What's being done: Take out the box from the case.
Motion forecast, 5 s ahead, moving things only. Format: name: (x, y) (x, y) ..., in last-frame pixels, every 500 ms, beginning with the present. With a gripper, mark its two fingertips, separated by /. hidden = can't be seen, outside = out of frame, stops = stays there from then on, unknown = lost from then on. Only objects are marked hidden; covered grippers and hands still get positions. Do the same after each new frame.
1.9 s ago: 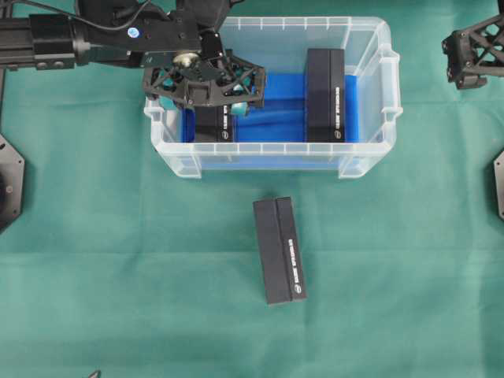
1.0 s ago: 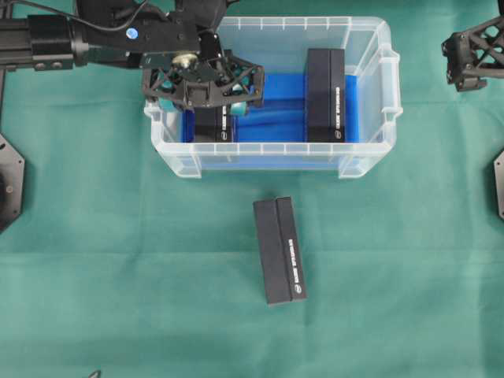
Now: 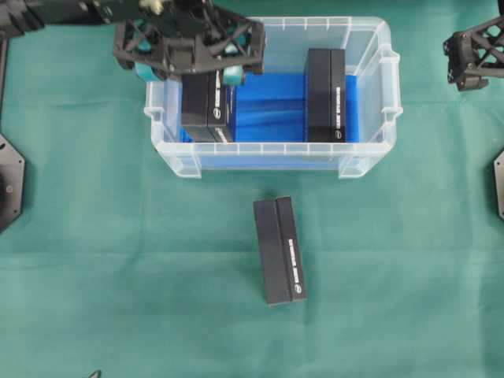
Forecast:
black cardboard box: (209, 83) (199, 69) (197, 71) (197, 69) (197, 69) (197, 70) (198, 108) (194, 187) (189, 228) (194, 235) (197, 240)
robot's left gripper: (190, 71)/(229, 73) (176, 45)/(220, 46) (175, 46)/(220, 48) (174, 45)/(219, 46) (174, 44)/(219, 45) (174, 44)/(219, 45) (177, 73)/(222, 75) (173, 169)/(219, 172) (161, 226)/(208, 228) (167, 228)/(211, 231) (178, 234)/(216, 237)

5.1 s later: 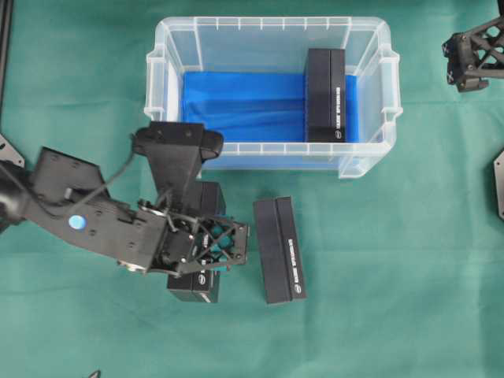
black cardboard box: (197, 242) (199, 244) (201, 246) (204, 250) (207, 254) stops
robot's left gripper: (178, 236)/(215, 239) (186, 243)/(220, 246) (184, 243)/(218, 245) (186, 247)/(220, 249) (177, 253)/(232, 257) (176, 254)/(231, 258) (167, 248)/(227, 251) (153, 237)/(220, 240) (130, 239)/(197, 244) (48, 244)/(113, 248) (37, 205)/(100, 206)

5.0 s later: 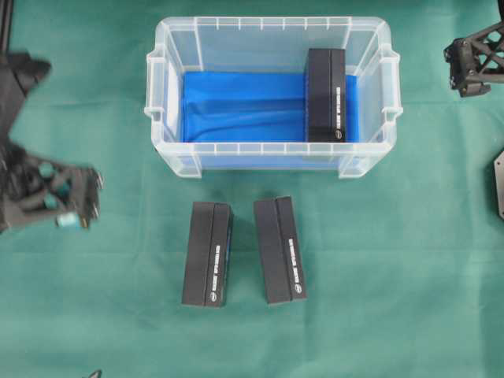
robot's left gripper: (37, 205)/(100, 206) (19, 116)/(81, 115) (11, 79)/(74, 79) stops
robot's right gripper: (454, 76)/outside (454, 76)/outside (454, 76)/outside (456, 77)/outside (456, 76)/outside (440, 75)/(499, 76) (368, 75)/(427, 73) (311, 76)/(369, 73) stops

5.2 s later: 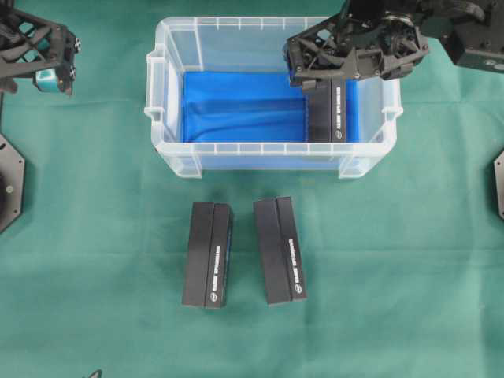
black cardboard box: (325, 101) (325, 101) (325, 101) (325, 101) (325, 101) (325, 101) (335, 90) (344, 79) (354, 68) (359, 58) (361, 54)
robot's right gripper: (307, 76)/(365, 74) (307, 83)/(363, 81) (303, 92)/(357, 90) (299, 97)/(351, 94) (297, 95)/(348, 94) (308, 95)/(345, 97) (313, 95)/(351, 97) (324, 72)/(366, 75) (333, 46)/(380, 48) (340, 31)/(389, 33) (340, 32)/(390, 33)

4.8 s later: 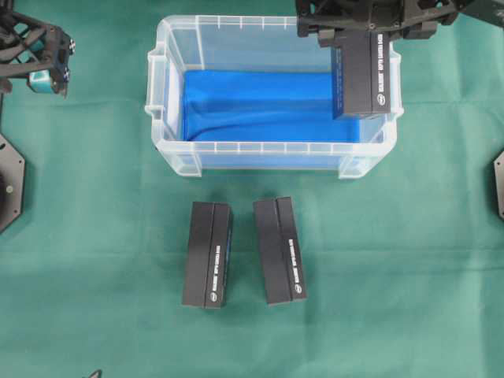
black cardboard box: (361, 54) (361, 54) (361, 57) (368, 120) (376, 184) (383, 247) (375, 255) (366, 264) (358, 270) (354, 271) (351, 272)
robot's right gripper: (340, 31)/(390, 33) (340, 32)/(390, 34) (339, 34)/(389, 36) (345, 91)/(397, 89) (353, 174)/(406, 174) (365, 225)/(420, 226) (350, 235)/(401, 236) (344, 248)/(389, 250) (343, 254)/(384, 256) (341, 253)/(382, 256) (337, 256)/(377, 258)

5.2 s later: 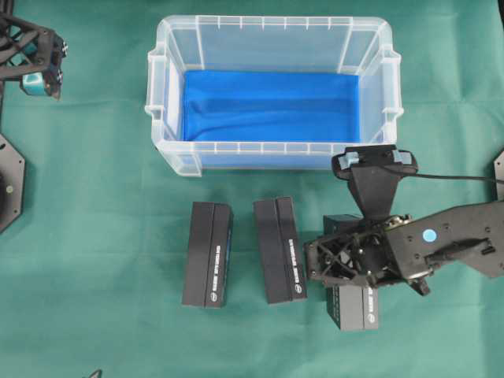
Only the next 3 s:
robot's right gripper: (337, 256)/(378, 259) (332, 255)/(387, 259) (333, 255)/(389, 258) (349, 235)/(412, 240) (357, 228)/(425, 232) (414, 230)/(483, 235) (453, 228)/outside

